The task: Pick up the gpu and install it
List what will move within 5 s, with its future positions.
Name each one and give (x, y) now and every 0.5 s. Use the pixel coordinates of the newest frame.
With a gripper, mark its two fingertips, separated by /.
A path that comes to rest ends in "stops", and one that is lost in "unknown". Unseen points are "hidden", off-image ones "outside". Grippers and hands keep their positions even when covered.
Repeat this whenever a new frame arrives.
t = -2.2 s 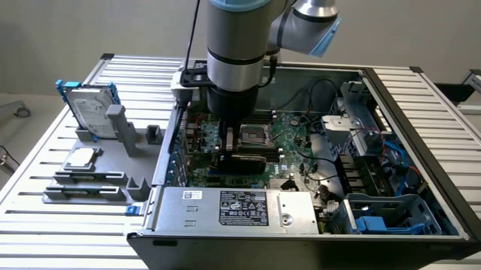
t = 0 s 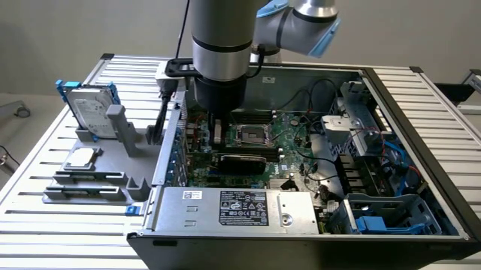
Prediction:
gripper: (218, 147)/(218, 147) (213, 147)/(213, 147) (208, 147)/(208, 147) (204, 146)/(204, 146) (202, 145)/(202, 145) (200, 145)/(200, 145) (197, 148)/(197, 148) (195, 149)/(195, 149) (193, 149)/(193, 149) stops

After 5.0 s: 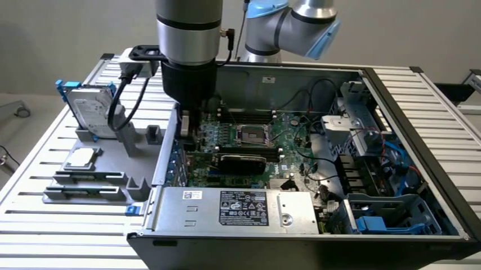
gripper: (190, 148)/(190, 148) (190, 147)/(190, 147) (189, 145)/(189, 145) (189, 144)/(188, 144) (189, 141)/(189, 142) stops

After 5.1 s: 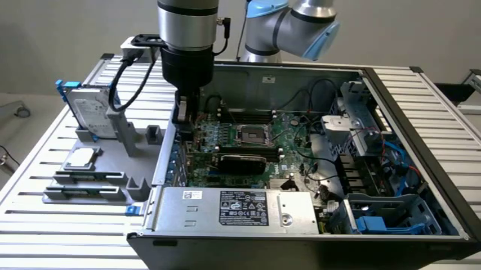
gripper: (188, 138)/(188, 138) (189, 138)/(189, 138) (189, 139)/(189, 139) (190, 141)/(190, 141) (189, 144)/(189, 144) (189, 146)/(189, 146) stops

